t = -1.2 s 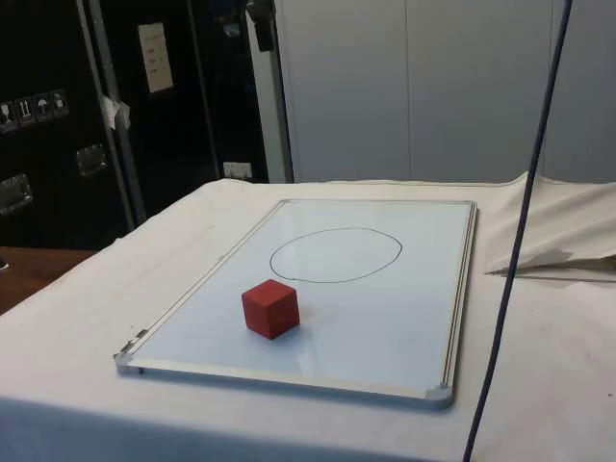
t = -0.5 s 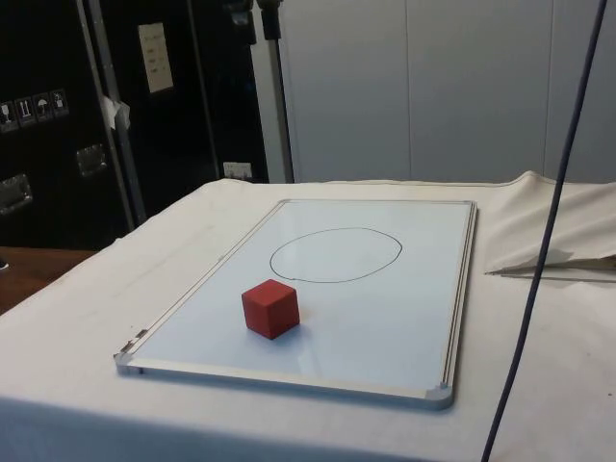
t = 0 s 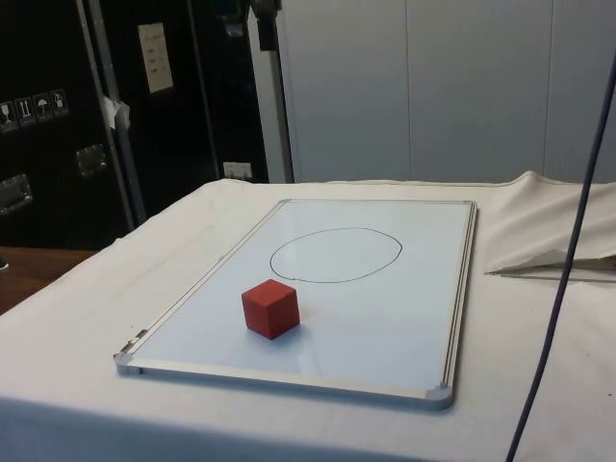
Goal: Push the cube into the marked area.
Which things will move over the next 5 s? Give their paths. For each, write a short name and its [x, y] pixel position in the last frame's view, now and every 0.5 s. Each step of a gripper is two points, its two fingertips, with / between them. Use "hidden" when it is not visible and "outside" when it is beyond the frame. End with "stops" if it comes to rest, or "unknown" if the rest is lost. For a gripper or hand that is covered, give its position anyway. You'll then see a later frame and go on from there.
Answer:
red cube: [270, 309] [270, 309] [270, 309] [270, 309] [270, 309] [270, 309] [270, 309] [270, 309] [274, 306] [277, 303] [286, 293]
black robot gripper: [240, 60]/[269, 49] [231, 92]/[259, 76] [232, 117]/[250, 103] [225, 161]/[242, 146] [221, 217]/[240, 203] [218, 274]/[238, 260] [213, 314]/[233, 297] [209, 353]/[229, 335] [225, 350]/[243, 332] [242, 347]/[257, 330] [258, 335]/[271, 318]

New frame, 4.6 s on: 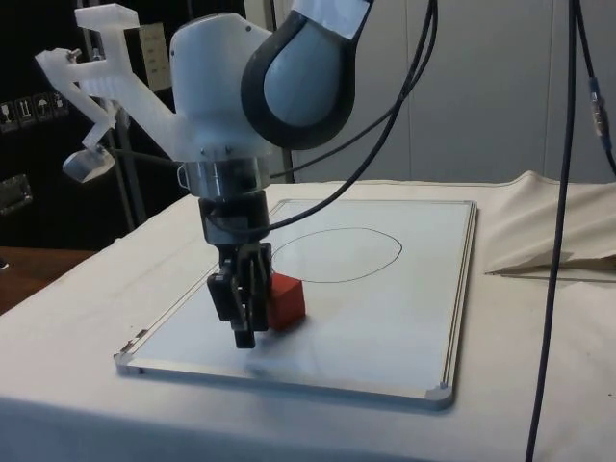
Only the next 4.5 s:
red cube: [277, 302] [288, 290] [299, 278] [312, 264] [324, 251] [335, 241] stops
black robot gripper: [245, 346]/[260, 329] [261, 332]/[274, 315] [277, 317]/[288, 301] [293, 300]/[302, 286] [306, 286]/[313, 272] [315, 273]/[321, 261] [306, 258]/[314, 245] [294, 238]/[303, 225] [280, 205]/[292, 194] [269, 178]/[284, 168]

